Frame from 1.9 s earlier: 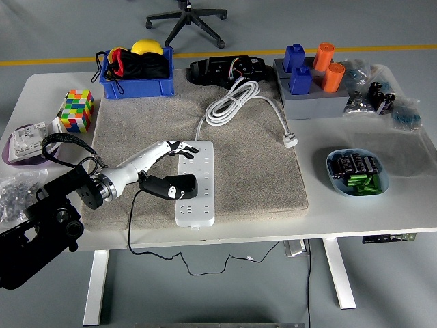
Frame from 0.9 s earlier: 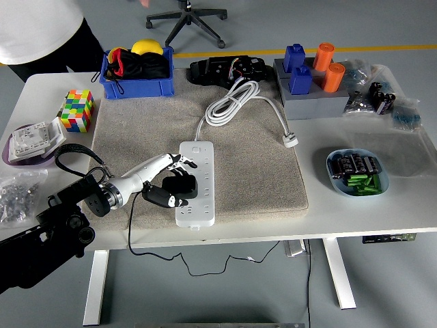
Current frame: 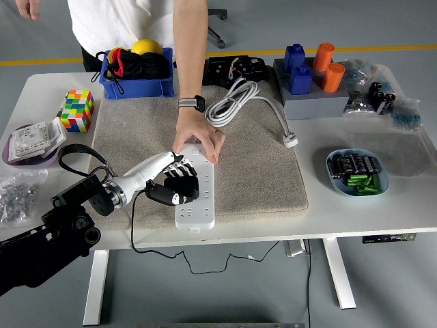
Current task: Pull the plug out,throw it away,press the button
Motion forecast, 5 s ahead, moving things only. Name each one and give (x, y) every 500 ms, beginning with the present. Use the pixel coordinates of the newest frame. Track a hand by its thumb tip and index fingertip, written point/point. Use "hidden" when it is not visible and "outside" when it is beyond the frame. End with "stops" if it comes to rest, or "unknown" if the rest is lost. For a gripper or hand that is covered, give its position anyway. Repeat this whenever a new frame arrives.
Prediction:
black power adapter plug: (182, 188) (182, 167) (151, 150) (145, 156) (145, 169) (141, 170) stops
white and black robot hand: (191, 199)/(196, 175) (192, 179)/(195, 154) (162, 159)/(162, 136) (156, 163)/(156, 141) (157, 169)/(157, 139) (168, 162)/(165, 117) (191, 152)/(192, 115) (192, 153)/(197, 139) (194, 153)/(201, 150) (195, 150)/(202, 148) (191, 153)/(198, 150)
human hand with watch on the right: (175, 152)/(214, 163) (178, 151)/(214, 163) (188, 140)/(213, 148) (194, 136)/(204, 142) (195, 135)/(201, 141) (195, 135)/(201, 141) (195, 135)/(201, 141) (195, 135)/(201, 141) (195, 135)/(201, 141) (193, 133)/(199, 141) (192, 133)/(199, 141)
human hand on the left: (36, 18)/(38, 19) (50, 29)/(46, 30) (59, 31)/(54, 32) (60, 33)/(56, 34) (63, 35)/(59, 35) (66, 36)/(61, 38) (67, 38)/(62, 39) (68, 38)/(63, 39) (68, 38)/(63, 40) stops

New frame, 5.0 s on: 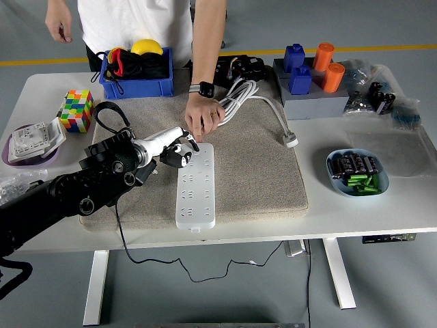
white and black robot hand: (191, 153)/(198, 150) (191, 154)/(199, 152) (191, 155)/(200, 153) (193, 140)/(200, 137) (159, 96)/(167, 90) (98, 77)/(98, 55) (68, 77)/(48, 48) (58, 62)/(36, 31) (63, 73)/(42, 44) stops
human hand with watch on the right: (192, 133)/(199, 141) (192, 133)/(199, 142) (192, 133)/(199, 142) (192, 132)/(199, 142) (192, 131)/(199, 142) (168, 94)/(177, 103) (67, 22)/(57, 27) outside outside outside outside
human hand on the left: (69, 41)/(64, 42) (70, 41)/(65, 43) (70, 42)/(66, 43) (71, 43)/(66, 44) (75, 39)/(70, 41) (62, 7)/(55, 4) outside outside outside outside outside

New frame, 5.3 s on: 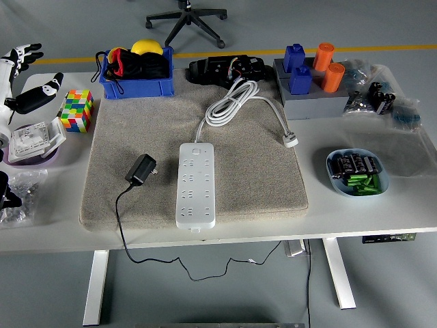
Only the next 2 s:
white and black robot hand: (61, 73)/(41, 45) (59, 74)/(40, 46) (64, 71)/(46, 44) (66, 69)/(50, 43) (67, 68)/(52, 43)

